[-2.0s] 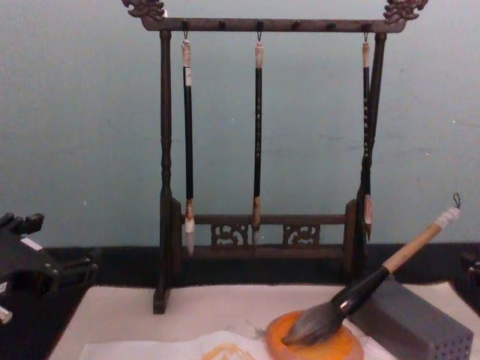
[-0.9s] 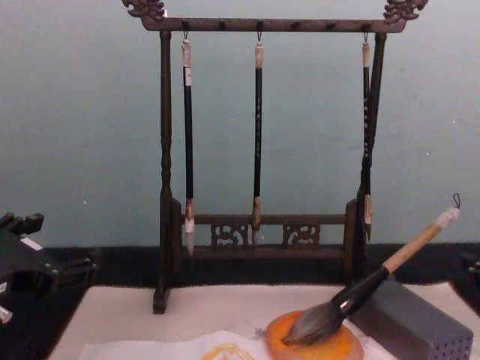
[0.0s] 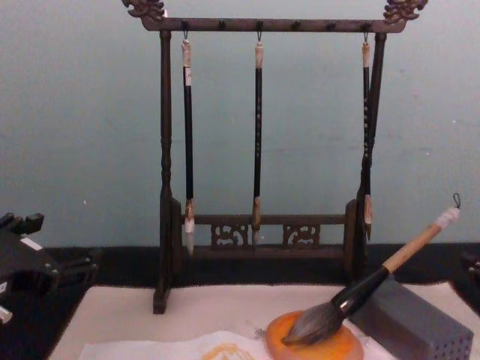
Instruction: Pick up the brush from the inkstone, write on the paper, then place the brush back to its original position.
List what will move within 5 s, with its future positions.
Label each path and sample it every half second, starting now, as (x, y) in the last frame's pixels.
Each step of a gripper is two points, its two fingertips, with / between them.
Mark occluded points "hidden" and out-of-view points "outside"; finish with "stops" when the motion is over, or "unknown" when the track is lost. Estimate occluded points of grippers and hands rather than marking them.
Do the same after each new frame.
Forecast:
robot's right gripper: (464, 255)/outside (464, 255)/outside (459, 244)/outside (442, 232)/outside (422, 223)/(461, 258) (399, 213)/(434, 250) (386, 214)/(420, 251) (386, 213)/(421, 250) (391, 219)/(414, 244) (401, 228)/(408, 236) (402, 229)/(408, 236)

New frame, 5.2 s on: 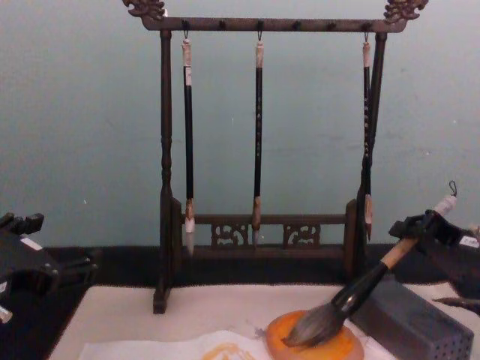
large calligraphy brush: (362, 286) (361, 260) (345, 233) (324, 225) (289, 232) (266, 242) (257, 254) (248, 266) (251, 275) (255, 282) (266, 289)
robot's right gripper: (402, 229)/(408, 236) (398, 200)/(404, 206) (372, 154)/(379, 159) (335, 135)/(343, 136) (280, 145)/(289, 140) (249, 159)/(259, 152) (232, 178)/(242, 170) (227, 194)/(237, 185) (227, 204)/(237, 196) (231, 215)/(241, 205) (246, 222)/(256, 212)

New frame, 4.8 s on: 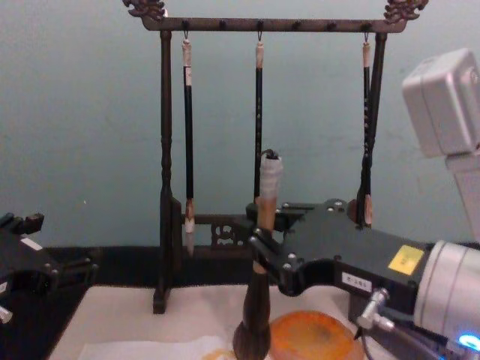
large calligraphy brush: (259, 286) (276, 292) (293, 295) (310, 299) (318, 252) (336, 230) (354, 227) (359, 243) (358, 257) (357, 267) (355, 272)
robot's right gripper: (238, 220)/(248, 210) (254, 224)/(264, 214) (271, 224)/(281, 214) (287, 226)/(297, 215) (304, 178)/(314, 169) (343, 140)/(352, 138) (377, 148)/(384, 151) (389, 172)/(395, 177) (390, 190)/(396, 195) (389, 200)/(395, 205) (388, 206)/(394, 212)

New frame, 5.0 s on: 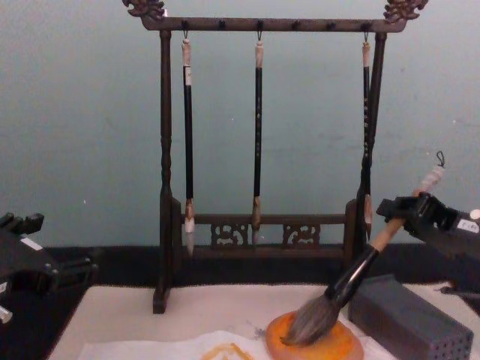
large calligraphy brush: (355, 272) (359, 277) (360, 279) (361, 282) (363, 285) (365, 287) stops
robot's right gripper: (388, 206)/(394, 212) (392, 215)/(398, 221) (393, 218)/(400, 224) (388, 214)/(401, 228) (380, 206)/(409, 235) (378, 204)/(411, 237) (385, 212)/(417, 246) (399, 226)/(432, 260) (418, 228)/(462, 251) (392, 233)/(451, 215) (385, 249)/(443, 224)

